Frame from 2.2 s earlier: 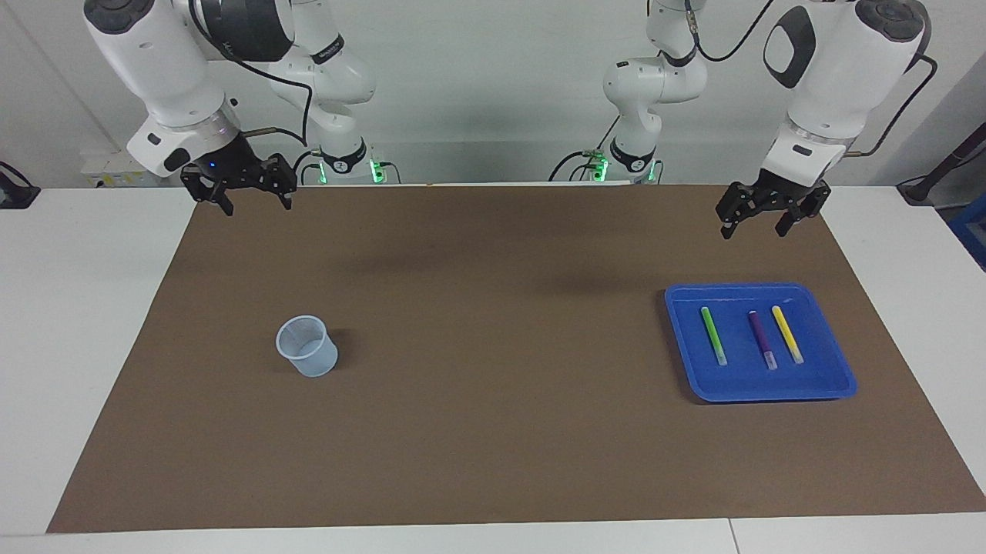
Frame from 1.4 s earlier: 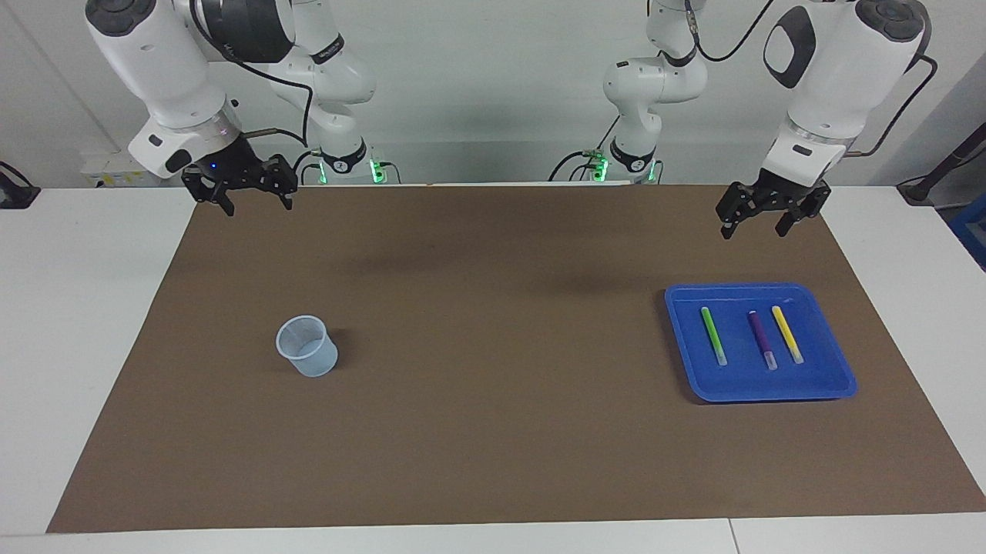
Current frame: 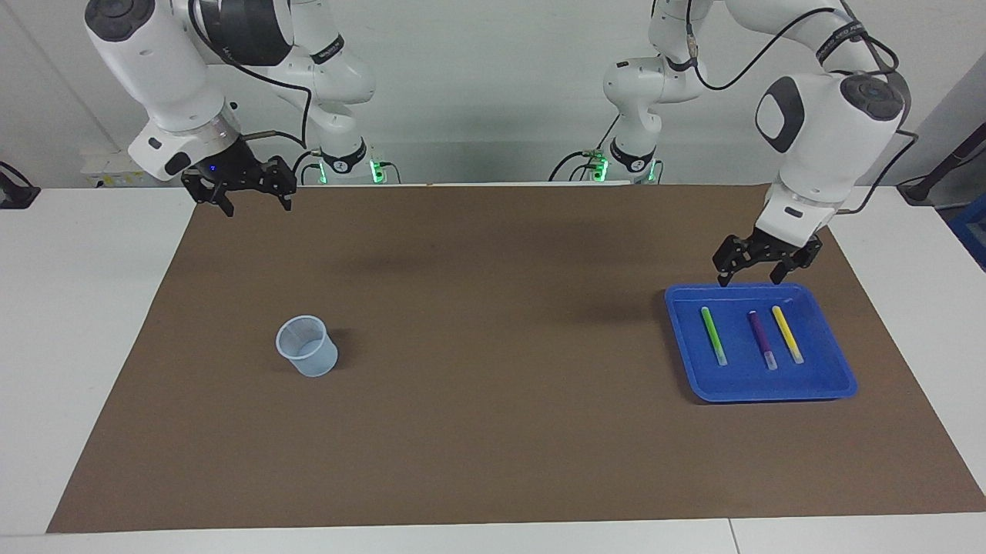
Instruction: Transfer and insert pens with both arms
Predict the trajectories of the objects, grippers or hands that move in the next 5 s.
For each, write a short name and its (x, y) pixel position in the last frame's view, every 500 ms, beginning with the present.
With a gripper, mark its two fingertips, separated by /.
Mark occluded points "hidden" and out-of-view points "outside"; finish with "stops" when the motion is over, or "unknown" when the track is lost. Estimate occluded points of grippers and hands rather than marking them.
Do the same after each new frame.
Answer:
green pen: (713, 336) (713, 336) (713, 336) (713, 336) (713, 336) (714, 336) (718, 335) (726, 334) (690, 326) (640, 301) (561, 276)
robot's left gripper: (725, 281)/(774, 279) (734, 319)/(779, 315) (714, 337)/(756, 334) (706, 336)/(746, 334) (703, 339)/(739, 337) (704, 342)/(729, 340) (712, 342)/(720, 342) (726, 339)/(733, 339) (690, 335)/(695, 332) (642, 309)/(645, 304) (563, 286)/(566, 279)
robot's right gripper: (233, 211)/(286, 206) (233, 211)/(286, 206) (233, 211)/(286, 206) (234, 211)/(286, 206) (234, 211)/(287, 206) (234, 211)/(286, 206) (233, 211)/(286, 205) (235, 211)/(288, 205) (252, 213)/(302, 205) (281, 220)/(324, 208) (338, 233)/(370, 227)

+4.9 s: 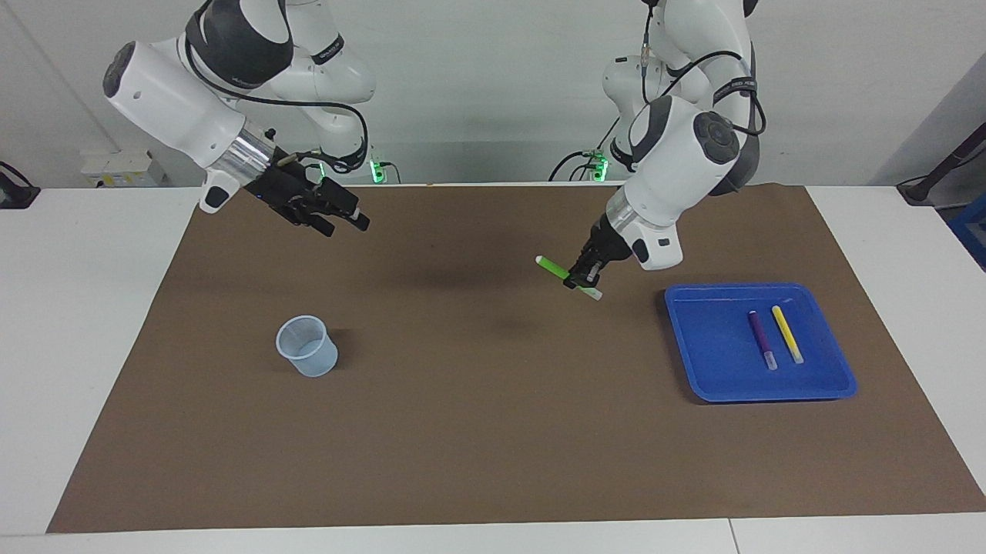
green pen: (569, 277) (513, 266) (469, 259) (430, 254) (427, 255) (426, 257) (423, 255) (422, 254) (420, 255) (397, 262) (328, 274)
robot's left gripper: (572, 287)/(574, 281) (507, 274)/(509, 267) (457, 263)/(457, 257) (431, 262)/(431, 256) (428, 263)/(428, 257) (426, 264)/(425, 259) (423, 263)/(422, 257) (422, 263)/(422, 257) (422, 264)/(420, 245) (462, 267)/(456, 239) (577, 281)/(568, 247)
robot's right gripper: (331, 231)/(363, 224) (378, 242)/(411, 238) (387, 247)/(423, 236) (389, 250)/(422, 238) (391, 251)/(410, 244) (394, 250)/(410, 244) (396, 249)/(410, 244) (400, 248)/(408, 245) (401, 248)/(408, 245) (379, 254)/(387, 251) (316, 268)/(326, 266)

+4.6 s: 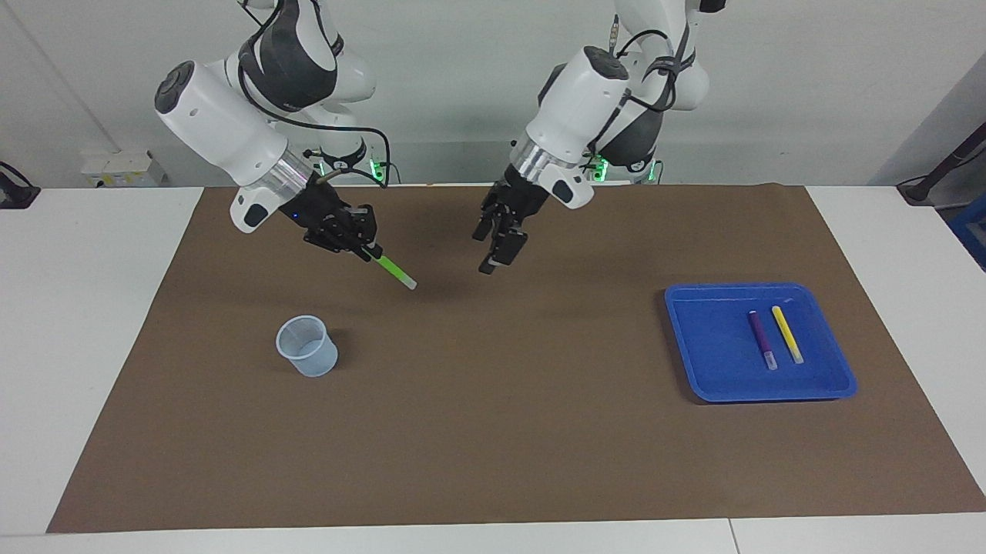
green pen: (388, 265) (314, 276) (281, 299) (277, 317) (290, 339) (299, 353) (296, 347) (305, 343) stops
robot's left gripper: (484, 272)/(477, 242) (590, 279)/(584, 245) (636, 267)/(645, 240) (679, 262)/(706, 242) (710, 256)/(748, 244) (717, 253)/(758, 241) (718, 248)/(759, 236) (718, 246)/(758, 234) (723, 236)/(767, 228) (734, 226)/(785, 224) (738, 243)/(788, 241)
robot's right gripper: (370, 257)/(378, 254) (300, 270)/(310, 268) (265, 290)/(276, 288) (263, 309)/(274, 307) (270, 325)/(280, 323) (257, 332)/(294, 323) (231, 284)/(286, 275) (208, 236)/(265, 229) (225, 239)/(281, 232) stops

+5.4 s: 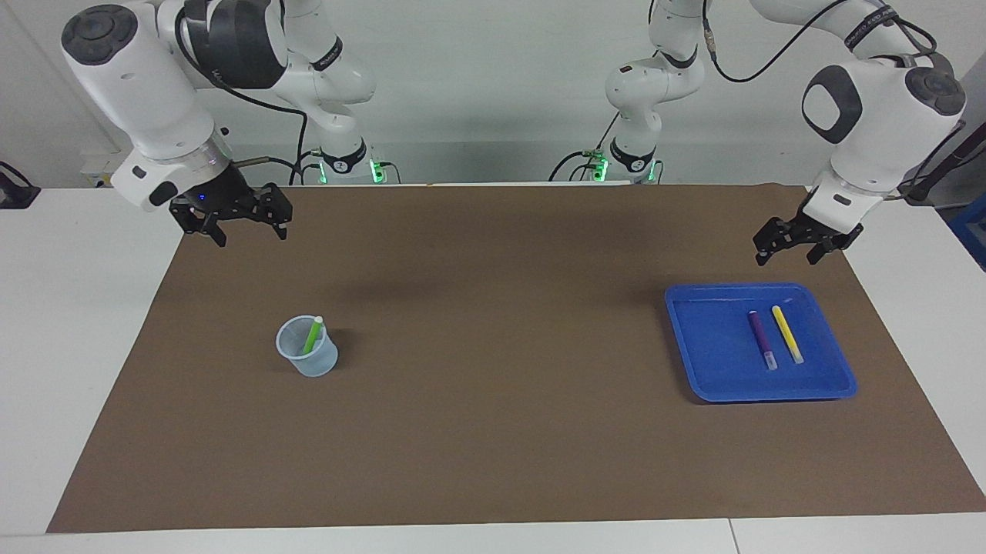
purple pen: (763, 340) (763, 340) (763, 340) (763, 340) (763, 340) (763, 340) (757, 340) (759, 338) (743, 334) (712, 322) (678, 298)
robot's left gripper: (762, 262)/(810, 261) (756, 292)/(800, 290) (755, 309)/(799, 309) (741, 326)/(781, 328) (737, 340)/(777, 341) (739, 343)/(773, 344) (744, 345)/(766, 345) (755, 345)/(762, 345) (748, 344)/(755, 343) (715, 325)/(720, 322) (684, 307)/(688, 303)
robot's right gripper: (225, 241)/(282, 234) (226, 241)/(282, 234) (226, 241)/(282, 234) (226, 241)/(282, 234) (226, 241)/(282, 234) (226, 241)/(282, 234) (227, 241)/(282, 234) (227, 241)/(283, 234) (227, 241)/(283, 234) (237, 242)/(292, 234) (277, 240)/(323, 226)

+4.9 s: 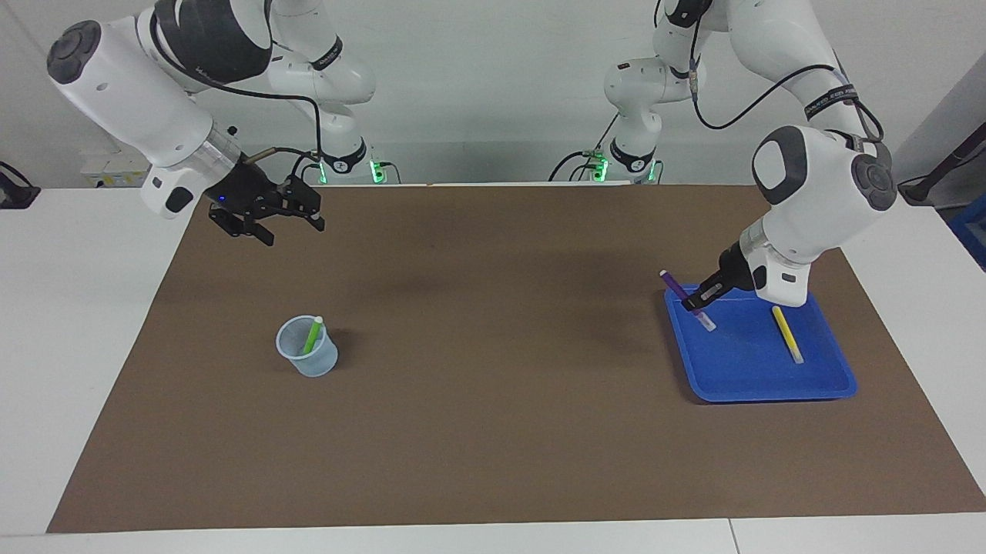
purple pen: (687, 300) (615, 285) (554, 279) (491, 269) (444, 256) (419, 251) (415, 259) (412, 260) stops
robot's left gripper: (688, 308)/(693, 304) (615, 291)/(618, 285) (557, 287)/(557, 280) (496, 277)/(496, 270) (444, 263)/(442, 256) (420, 254)/(418, 247) (421, 269)/(419, 263) (417, 268)/(415, 262) (407, 261)/(406, 255) stops
robot's right gripper: (273, 240)/(319, 226) (321, 248)/(357, 237) (351, 243)/(385, 232) (386, 249)/(421, 239) (384, 256)/(421, 241) (391, 258)/(416, 248) (387, 254)/(408, 246) (383, 252)/(403, 244) (375, 255)/(395, 246) (377, 256)/(389, 251) (380, 255)/(387, 252)

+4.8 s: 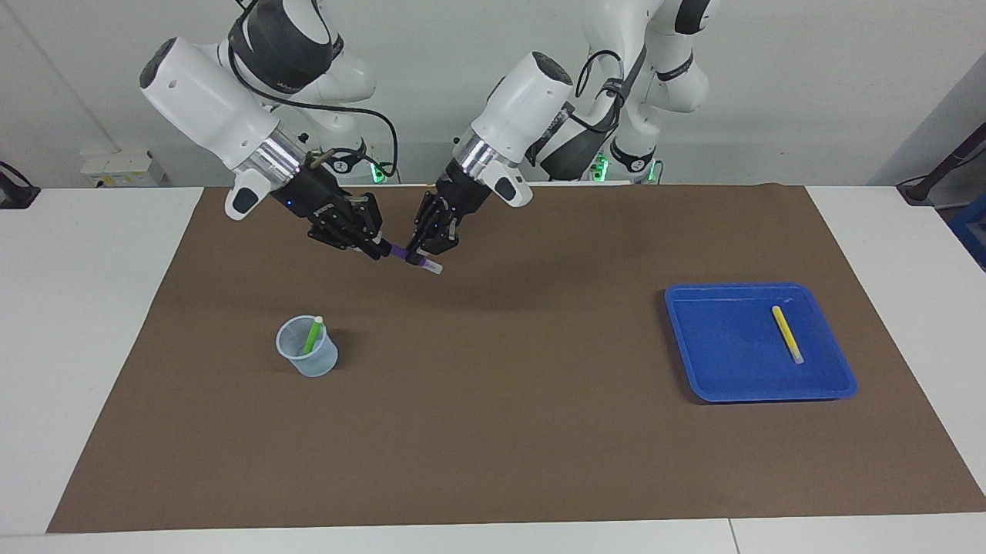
purple pen: (407, 255) (407, 255) (407, 255) (403, 256) (390, 258) (358, 267) (307, 284) (271, 303) (281, 326) (299, 351) (308, 357)
robot's left gripper: (410, 262)/(408, 256) (410, 263)/(408, 257) (410, 262)/(408, 257) (410, 263)/(408, 256) (421, 266)/(414, 238) (484, 301)/(463, 268) (576, 332)/(559, 297) (628, 324)/(629, 292) (699, 298)/(722, 281) (733, 295)/(774, 290) (759, 299)/(806, 301)
robot's right gripper: (380, 255)/(387, 252) (380, 255)/(388, 252) (380, 254)/(387, 251) (379, 254)/(387, 251) (371, 257)/(379, 254) (334, 263)/(343, 261) (273, 274)/(283, 272) (258, 306)/(268, 304) (264, 328)/(275, 326) (267, 342)/(285, 338) (239, 329)/(291, 320)

